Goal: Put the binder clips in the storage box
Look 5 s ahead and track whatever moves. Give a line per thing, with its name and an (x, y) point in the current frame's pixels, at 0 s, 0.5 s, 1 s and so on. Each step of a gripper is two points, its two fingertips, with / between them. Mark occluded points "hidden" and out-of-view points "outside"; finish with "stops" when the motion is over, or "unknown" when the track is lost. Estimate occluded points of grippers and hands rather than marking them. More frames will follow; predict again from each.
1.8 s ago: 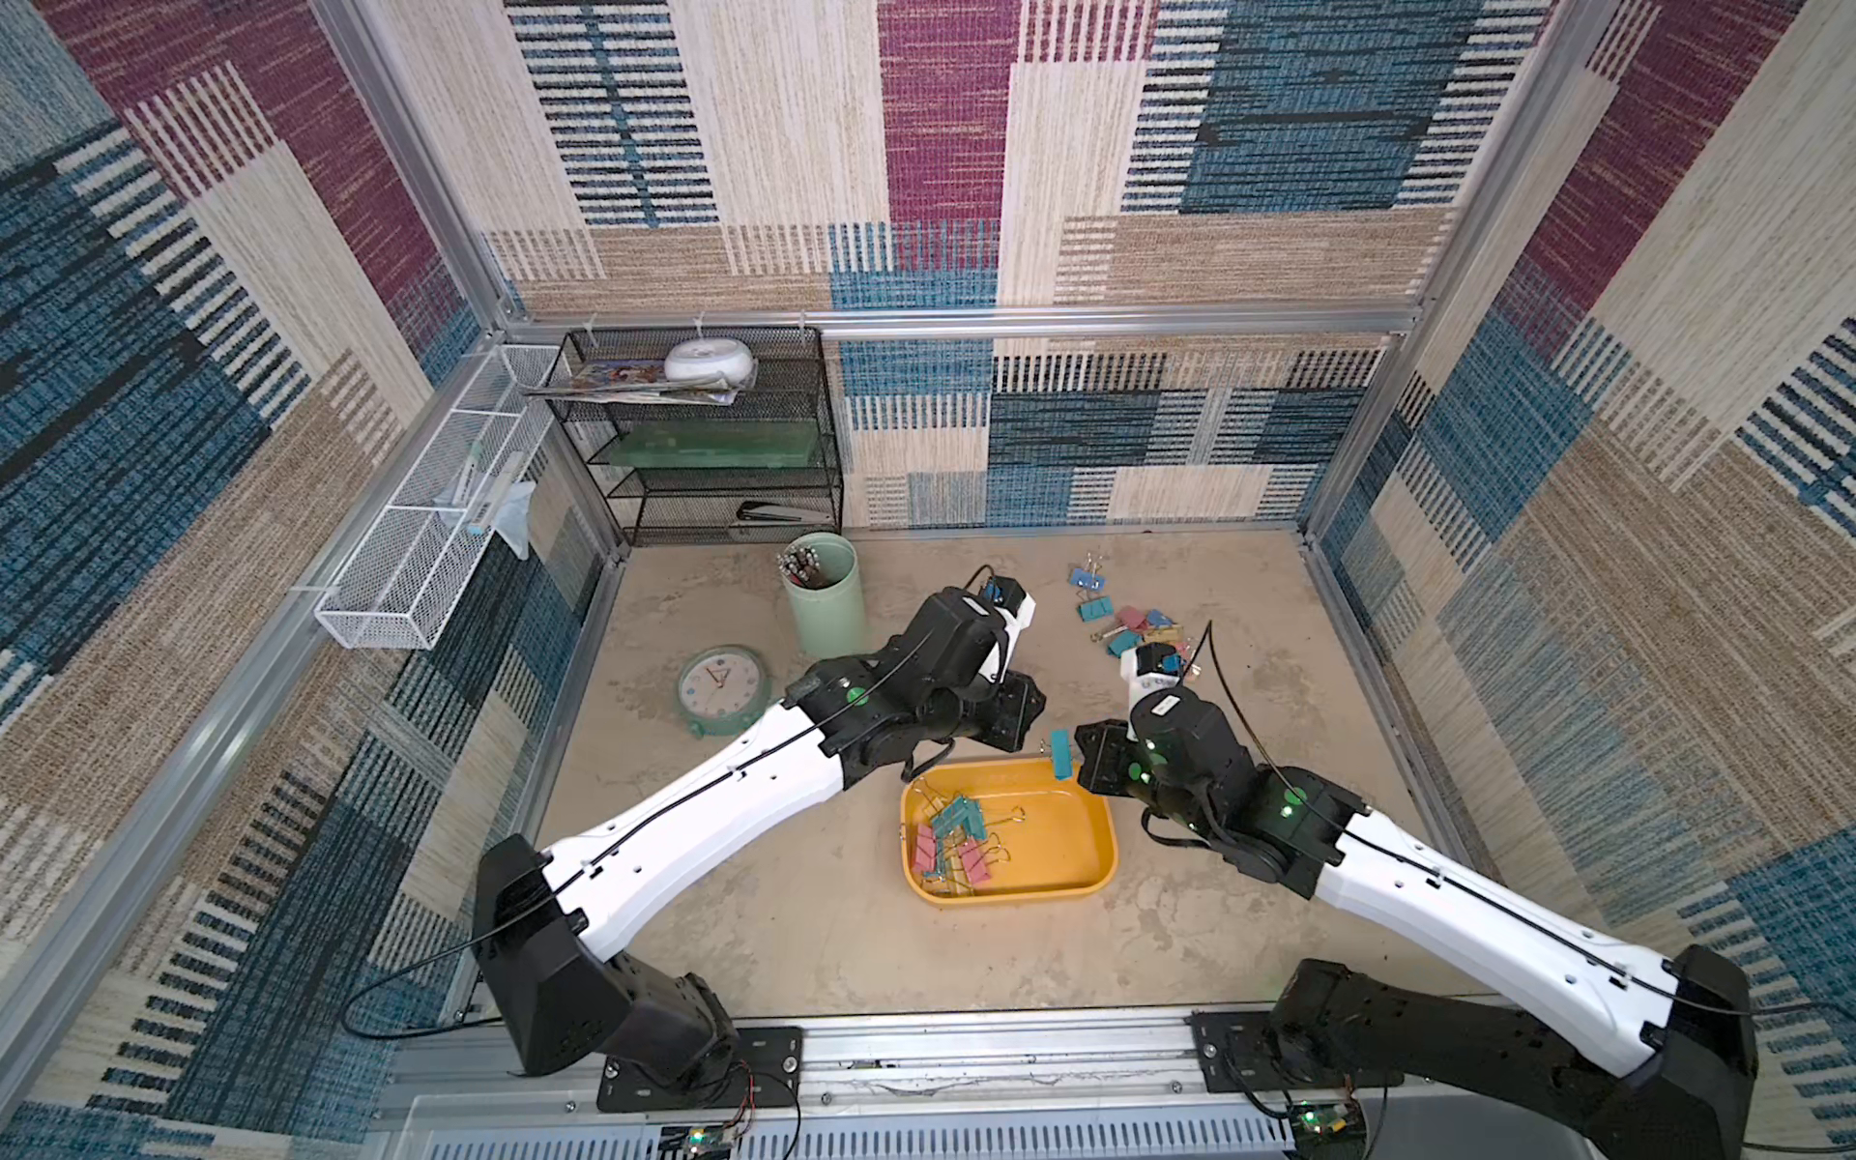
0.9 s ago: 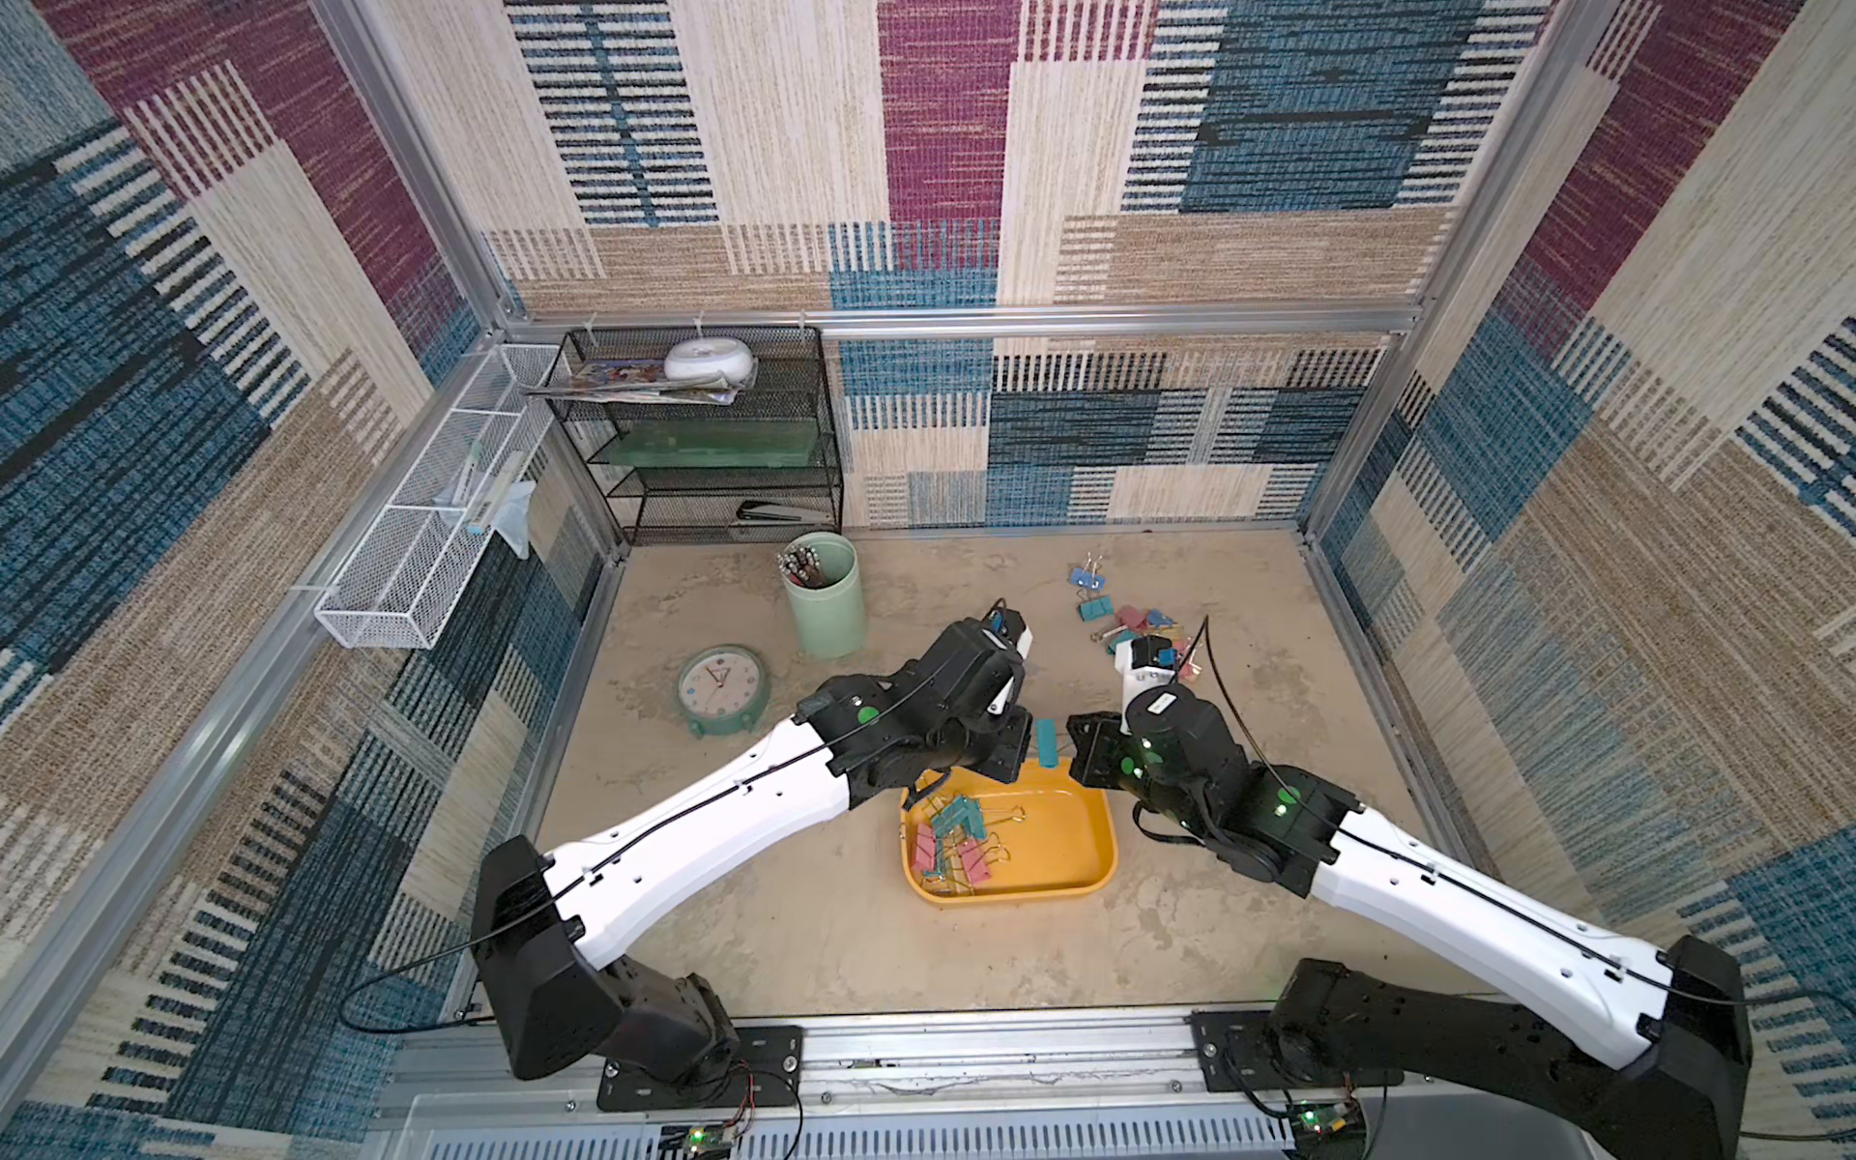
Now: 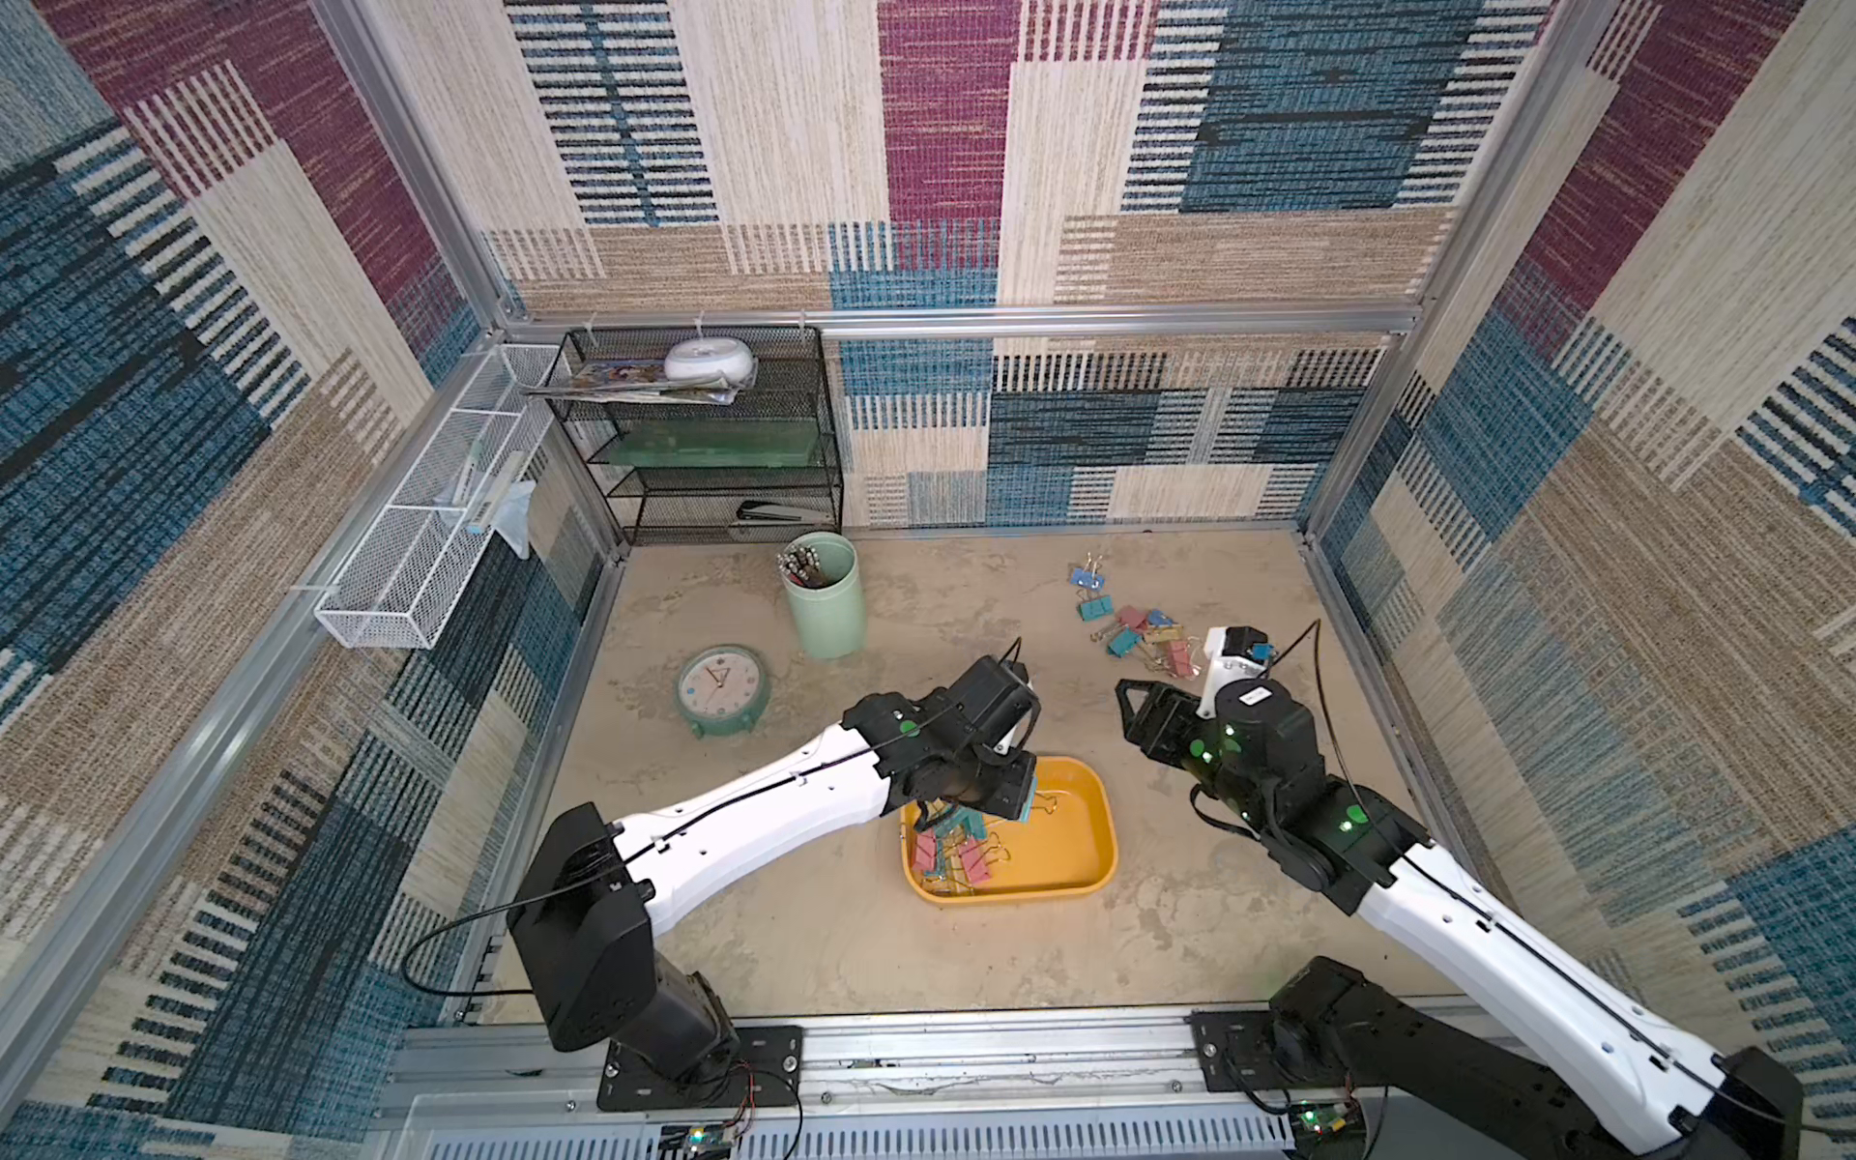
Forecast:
teal binder clip: (1030, 797) hidden hidden (977, 835) stops
teal binder clip: (1093, 609) (1093, 609) (1093, 609) (1093, 609) (1093, 610) (1091, 612) (1090, 627) (1045, 720) (1021, 797) hidden (998, 806)
robot's left gripper: (1010, 786)/(1015, 787) (975, 829)/(979, 831) (953, 802)/(989, 815) (843, 655)/(901, 660) (862, 668)/(929, 676) (860, 668)/(925, 672) (862, 669)/(925, 672) (878, 661)/(935, 675) (895, 656)/(944, 681) stops
robot's right gripper: (1118, 687)/(1161, 703) (1104, 718)/(1142, 732) (1097, 715)/(1135, 730) (1140, 627)/(1180, 645) (1087, 583)/(1120, 589) (1086, 586)/(1092, 586) (1089, 592)/(1091, 592) (1047, 691)/(1049, 691) (1021, 770)/(1023, 770) (989, 777)/(998, 779) (1055, 641)/(1091, 647)

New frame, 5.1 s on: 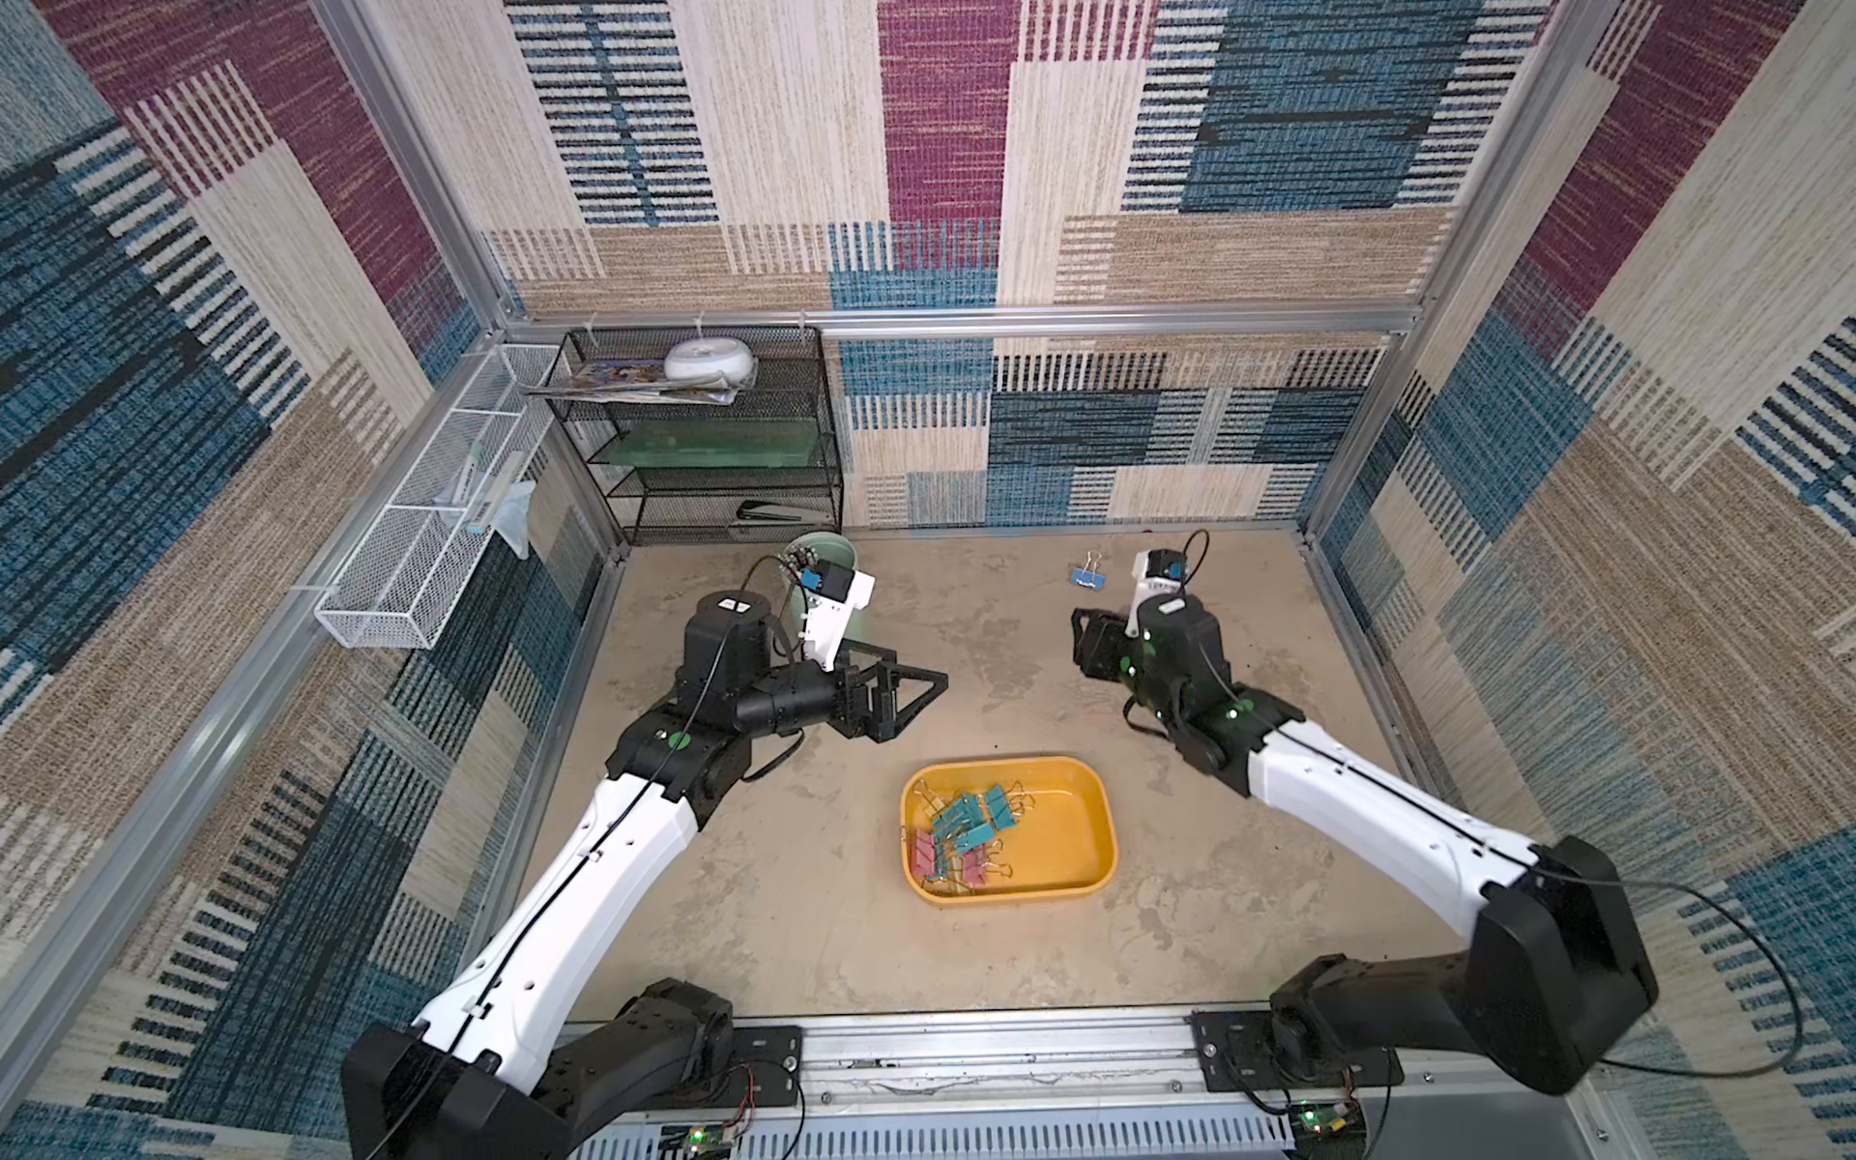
blue binder clip: (1087, 577) (1087, 577) (1087, 578) (1085, 580) (1099, 638) (1039, 762) (994, 800) stops
robot's right gripper: (1074, 615)/(1111, 622) (1079, 538)/(1110, 548) (1083, 550)/(1098, 556) (1084, 558)/(1086, 559) (1107, 603)/(1109, 603) (1041, 742)/(1043, 742) (988, 769)/(989, 769) (976, 768)/(994, 763) (1094, 618)/(1121, 624) (1105, 593)/(1136, 599) (1110, 617)/(1143, 618)

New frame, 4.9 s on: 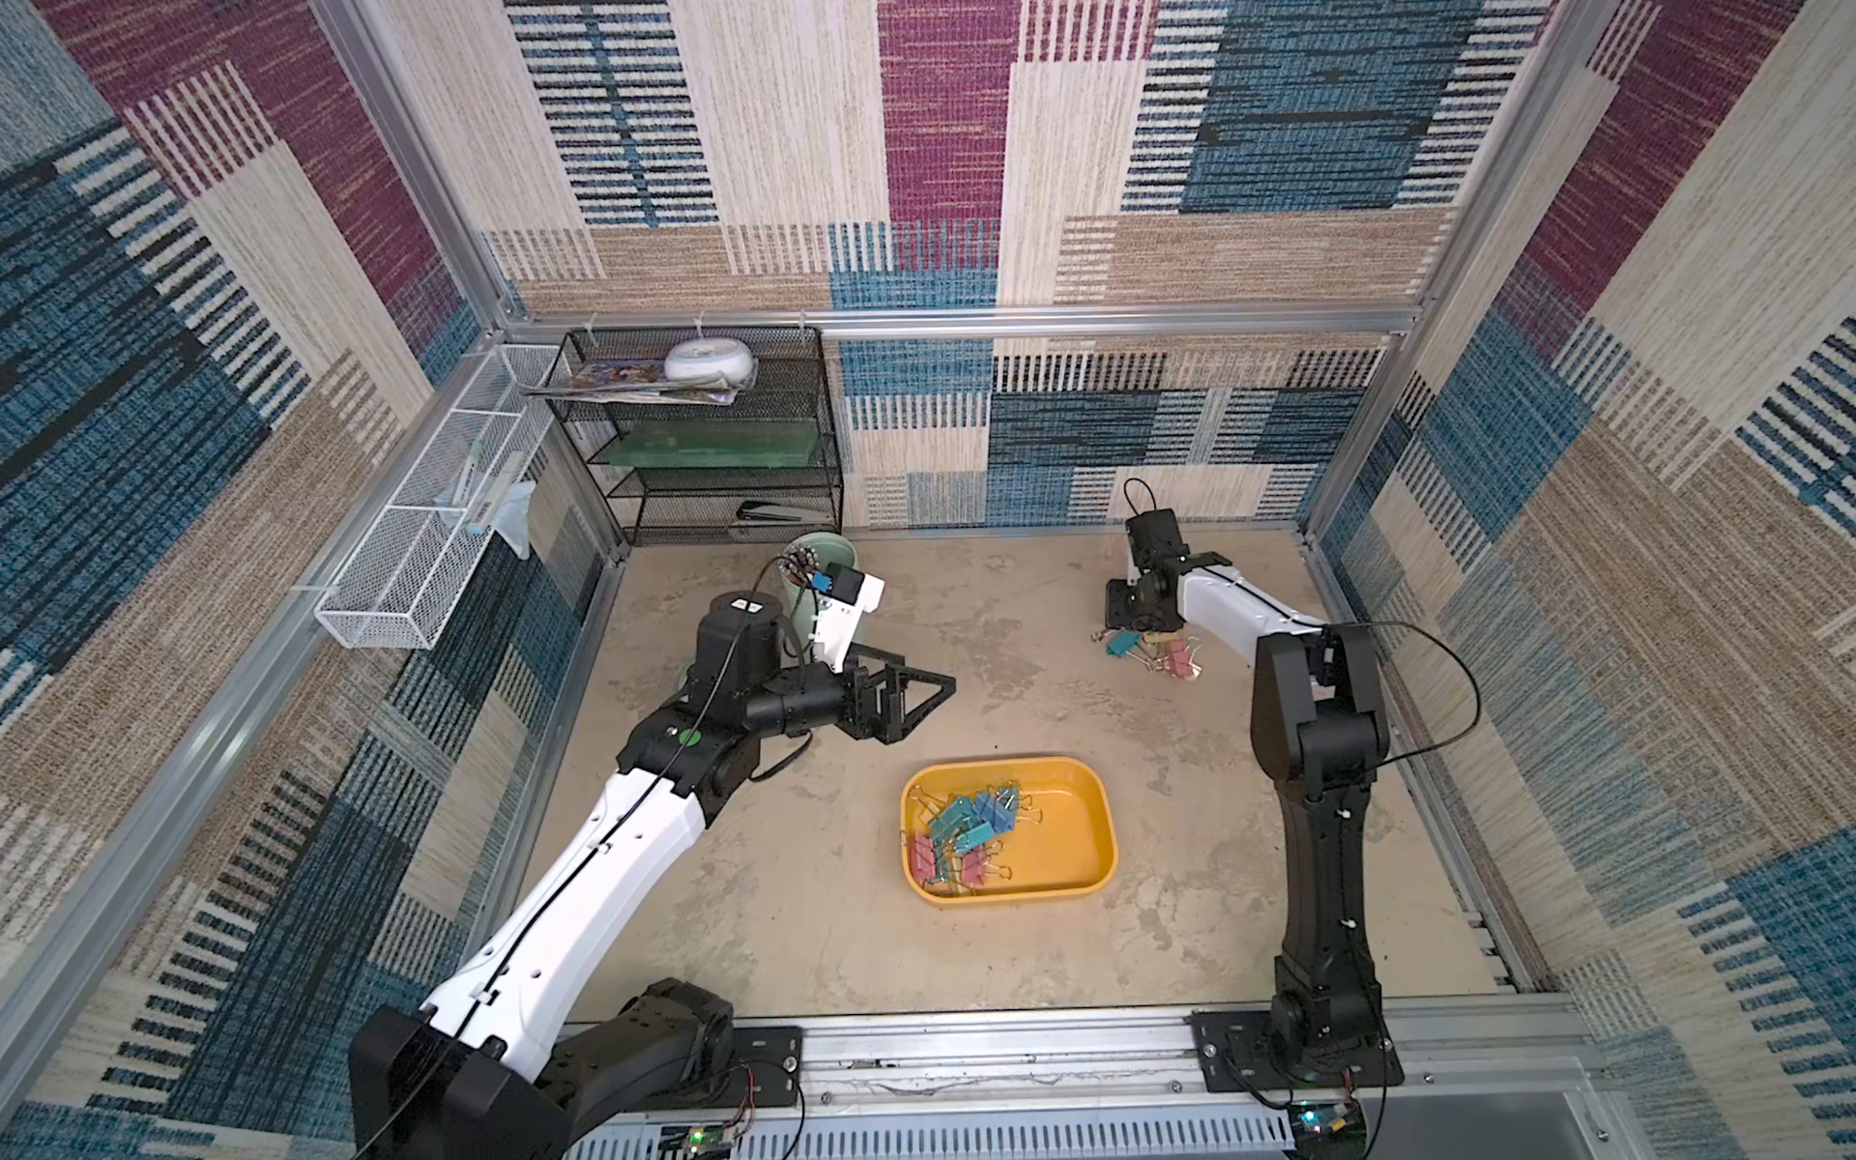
pink binder clip: hidden hidden hidden (1114, 647) (1055, 800) (1006, 847) stops
robot's right gripper: (1110, 614)/(1143, 615) (1118, 620)/(1136, 620) (1120, 600)/(1137, 601) (1114, 642)/(1130, 645) (1036, 801)/(1050, 804) (997, 841)/(1011, 845) (1000, 807)/(1027, 810) (1129, 648)/(1165, 656) (1142, 650)/(1176, 652) (1166, 652)/(1172, 652) (1194, 632)/(1197, 632)

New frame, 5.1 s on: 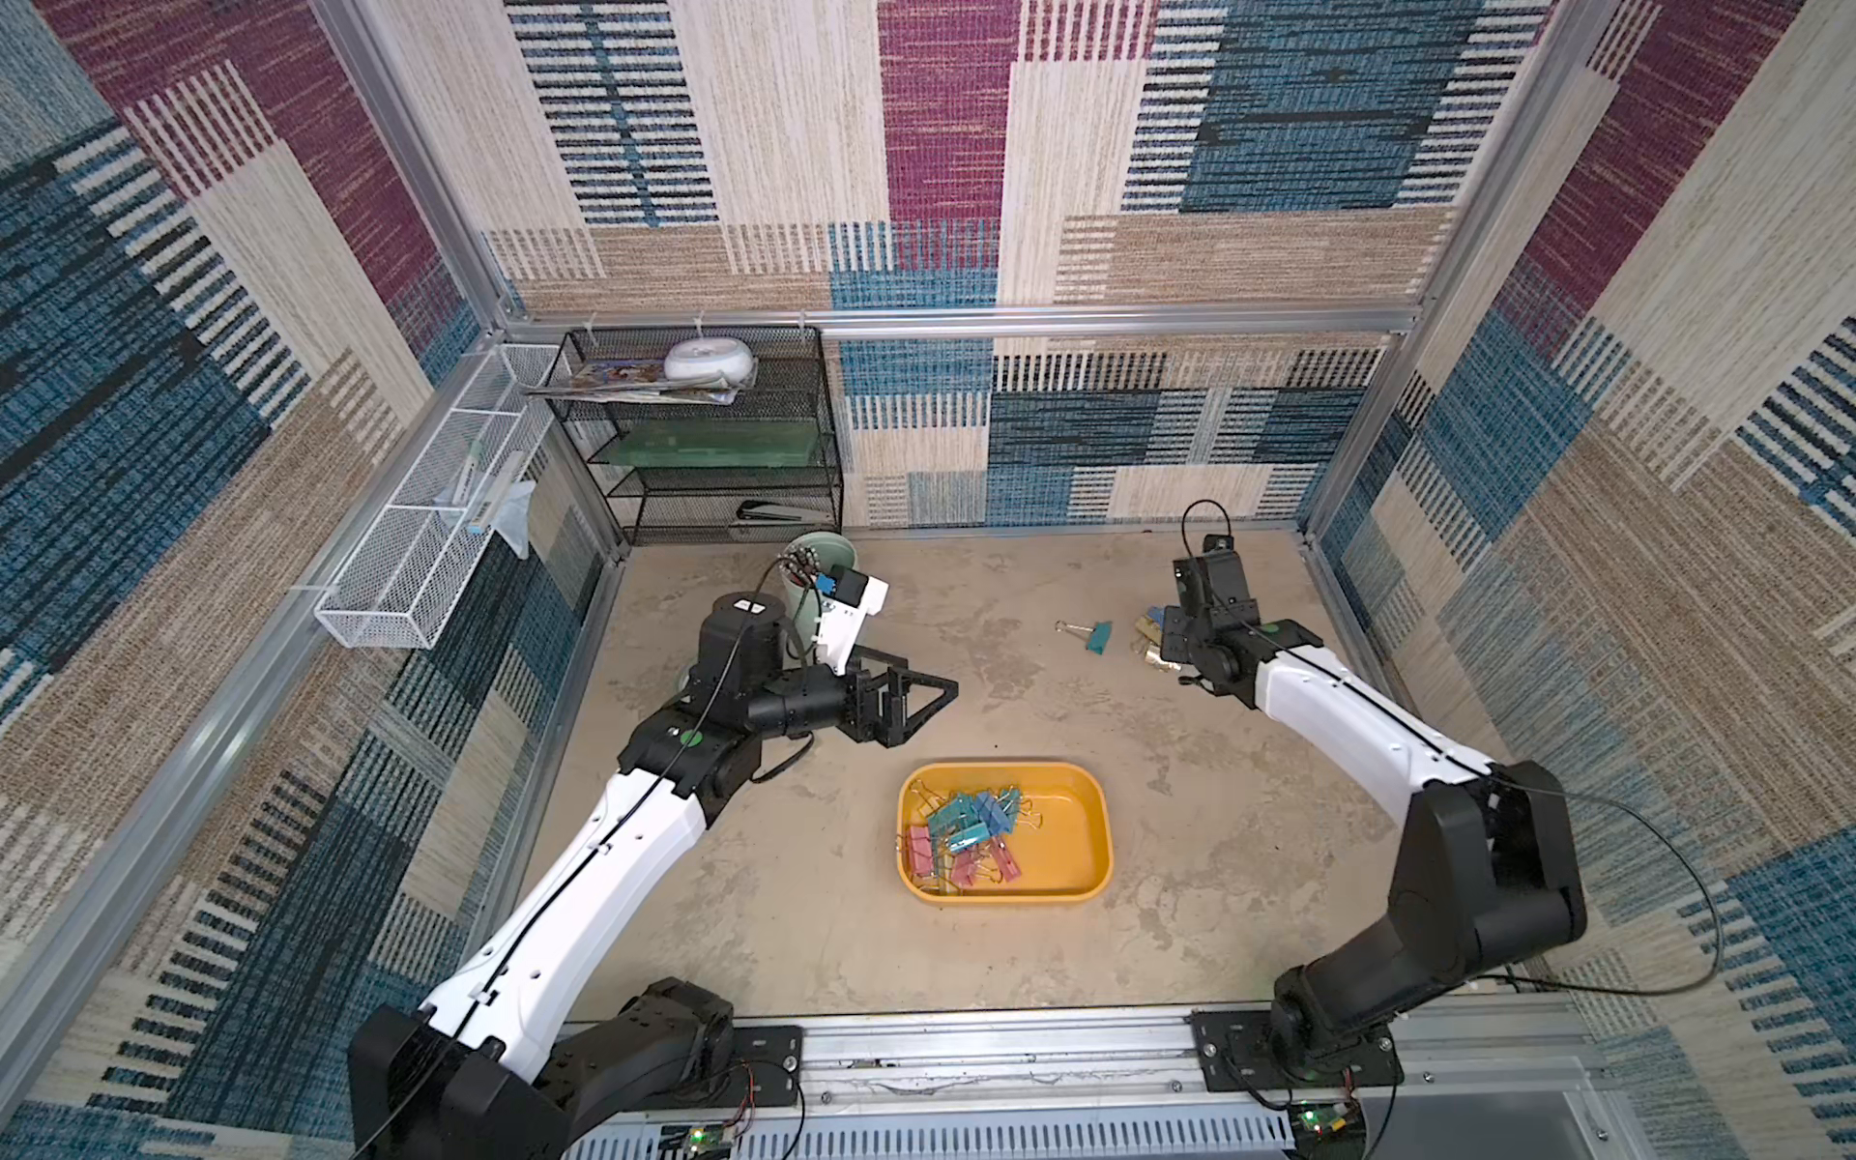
pink binder clip: hidden (1131, 681) (1050, 829) (1026, 840) (1017, 870) stops
robot's right gripper: (1199, 627)/(1201, 627) (1152, 688)/(1154, 689) (1076, 828)/(1078, 828) (1047, 831)/(1048, 831) (1036, 868)/(1037, 868) (1028, 800)/(1048, 789) (1107, 621)/(1135, 626) (1089, 630)/(1121, 640) stops

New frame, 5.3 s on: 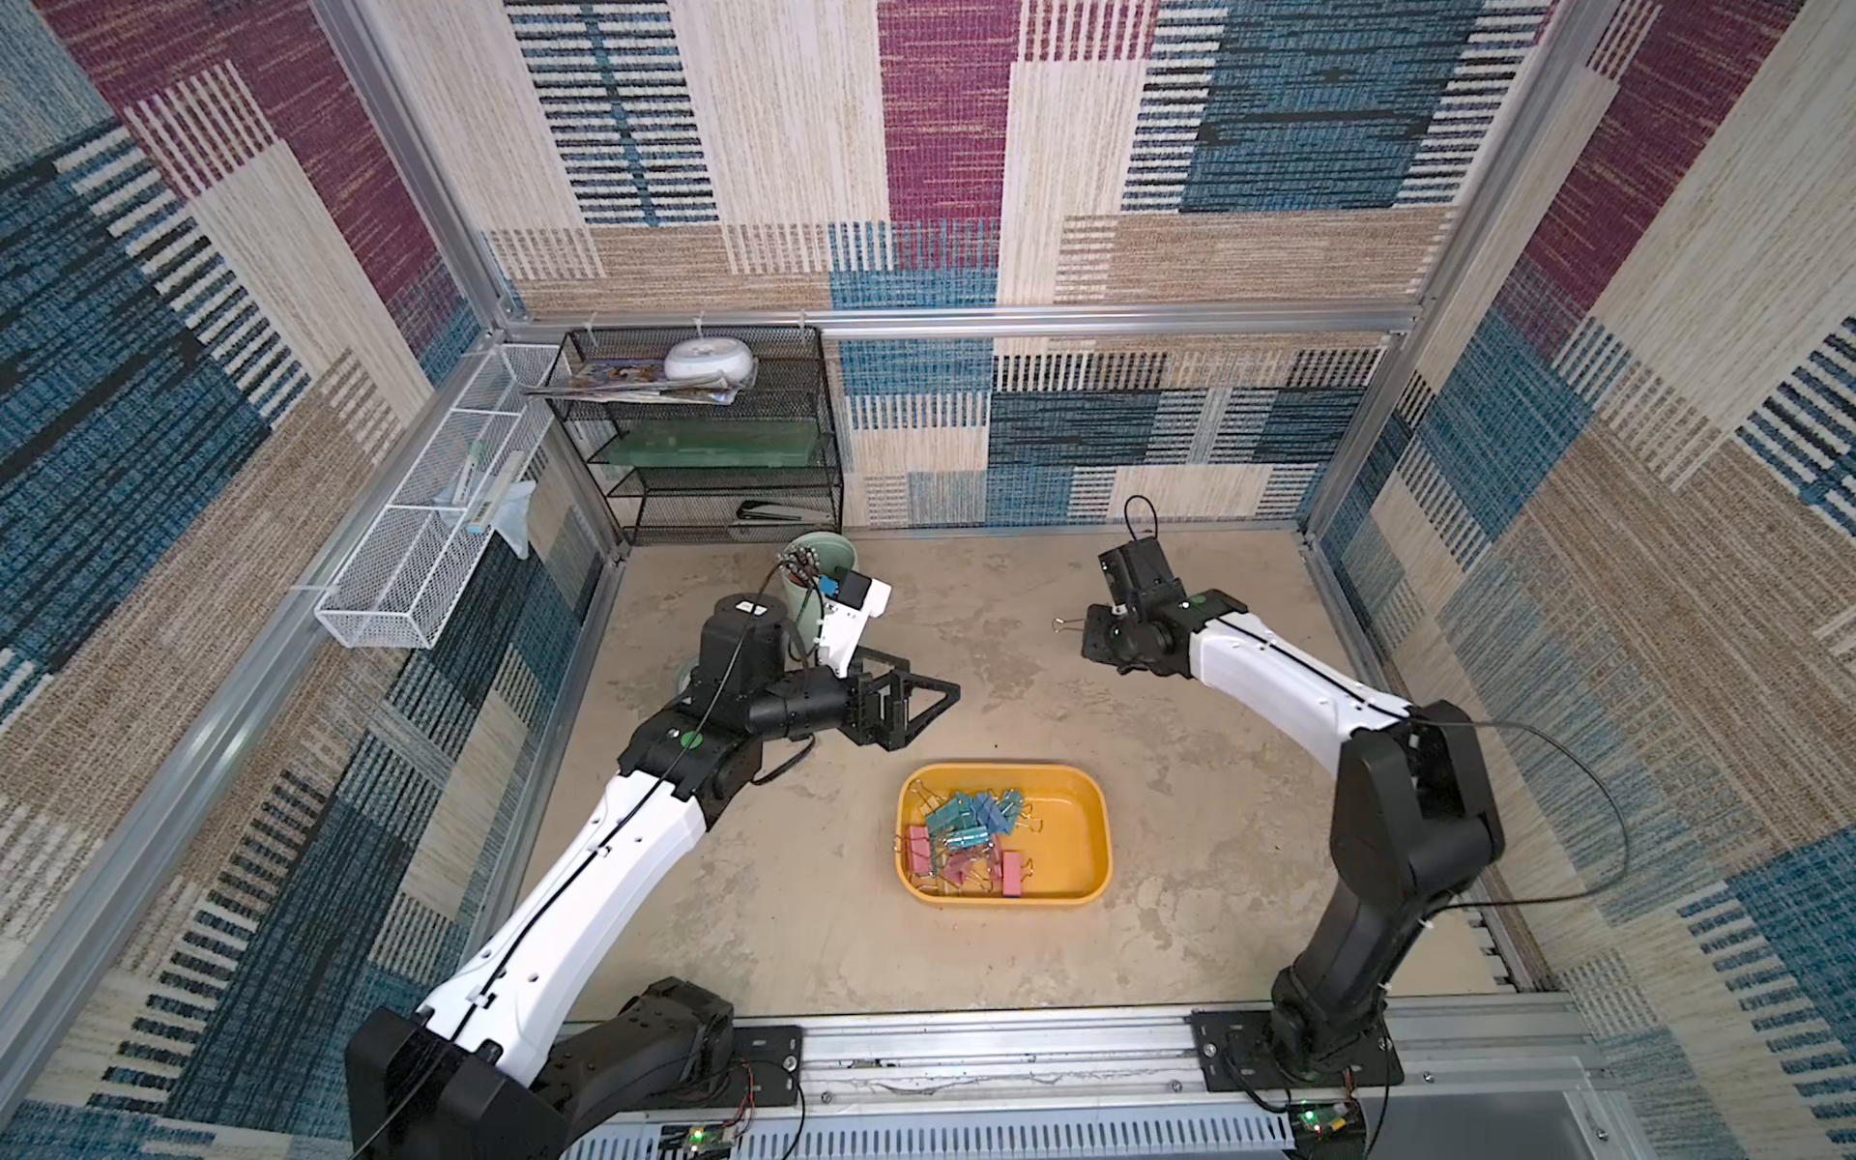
teal binder clip: (1093, 623) (1065, 749) (1024, 844) (1058, 847) stops
yellow binder clip: hidden (1163, 658) (1163, 658) (1163, 658) (1163, 658) (1163, 658) (1157, 660) (1167, 656) (1083, 746) (1046, 812) (1035, 835)
robot's right gripper: (1095, 641)/(1114, 644) (1068, 786)/(1086, 788) (1026, 858)/(1047, 860) (1030, 775)/(1058, 775) (1169, 649)/(1199, 668) (1160, 655)/(1177, 683) (1156, 672)/(1161, 679) (1182, 672)/(1183, 673) (1109, 744)/(1110, 745) (1067, 824)/(1069, 824) (1049, 834)/(1064, 834)

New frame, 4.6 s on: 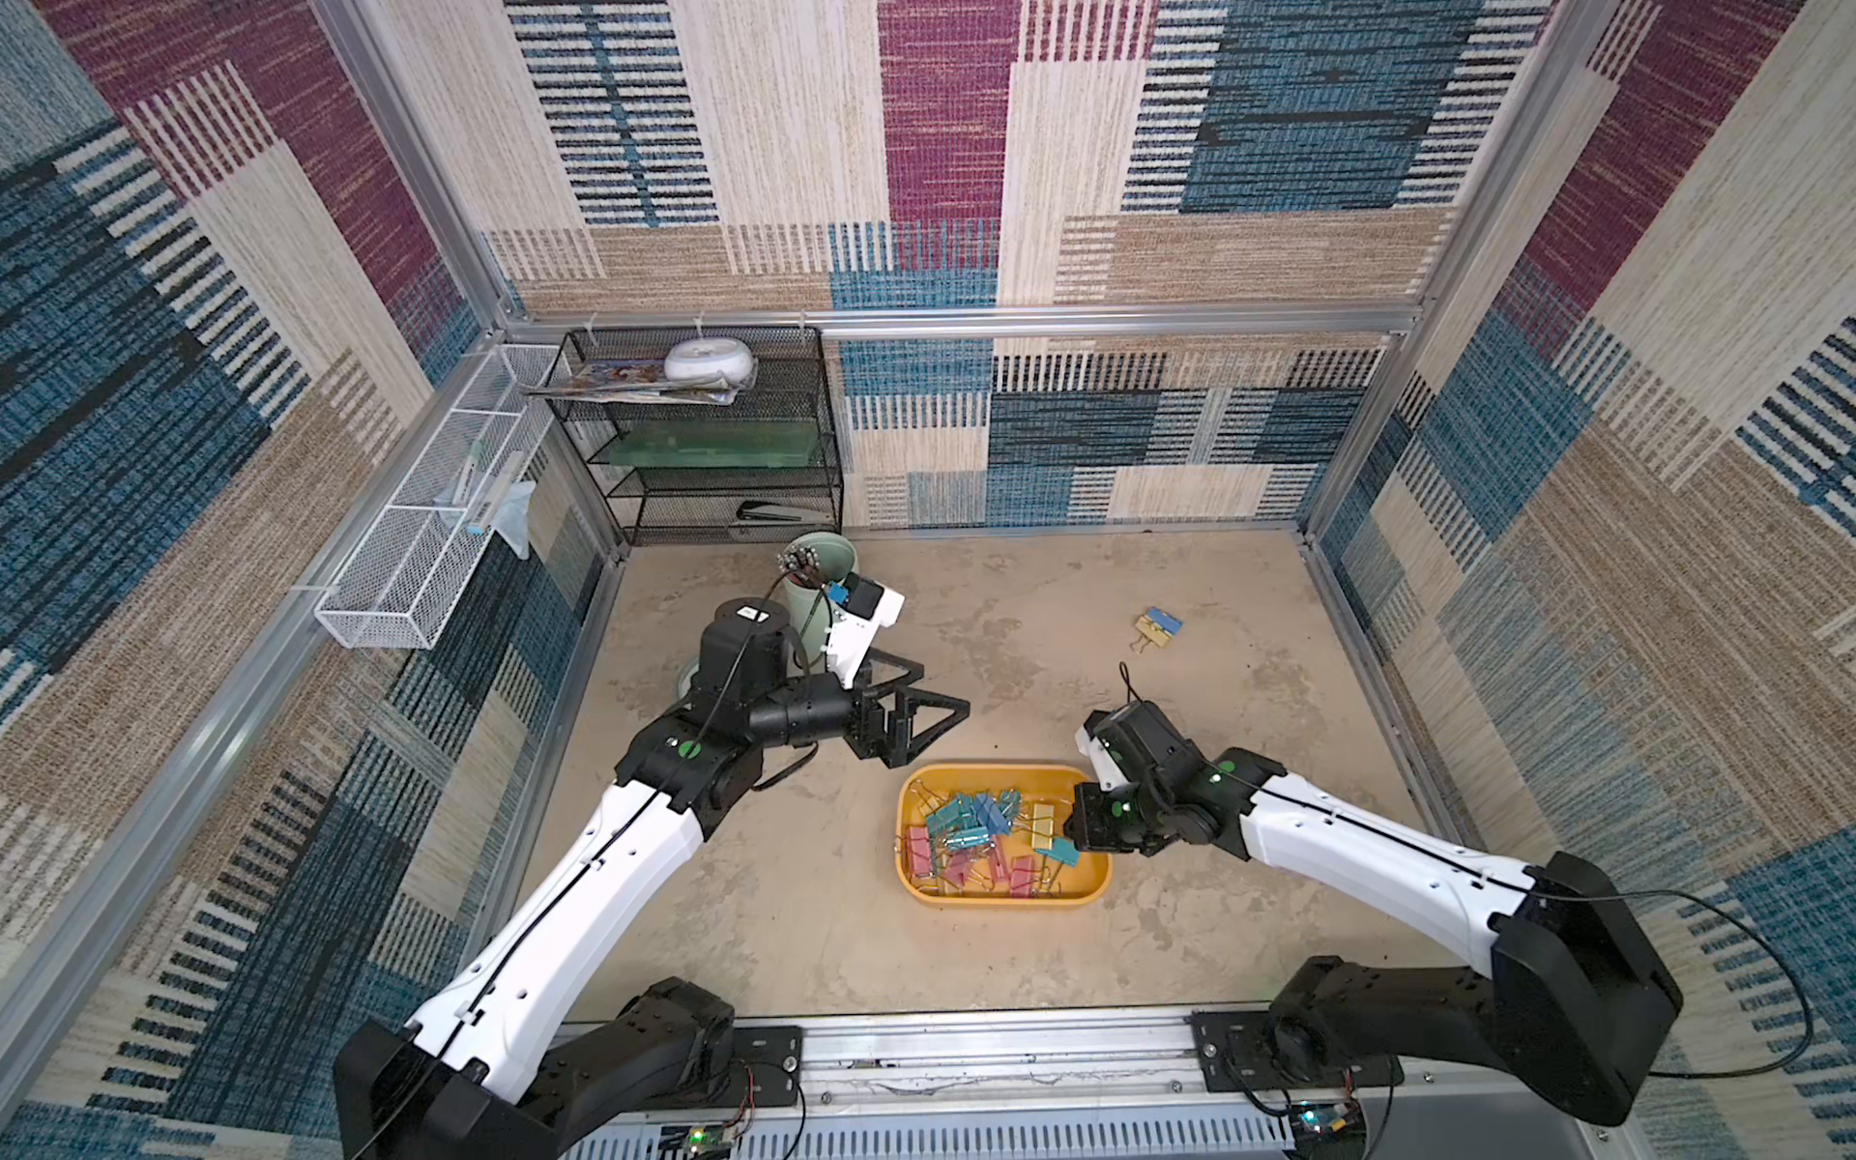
yellow binder clip: (1154, 632) (1154, 632) hidden hidden hidden hidden (1073, 731) (1038, 792) (1018, 826) stops
robot's right gripper: (1066, 831)/(1068, 831) (1051, 797)/(1070, 797) (1138, 619)/(1160, 618) (1126, 627)/(1155, 616) (1145, 629)/(1149, 627) (1147, 621)/(1149, 620) (1113, 699)/(1115, 699) (1051, 807)/(1053, 806) (1034, 820)/(1038, 820) (1040, 758)/(1055, 757) (1135, 603)/(1156, 604)

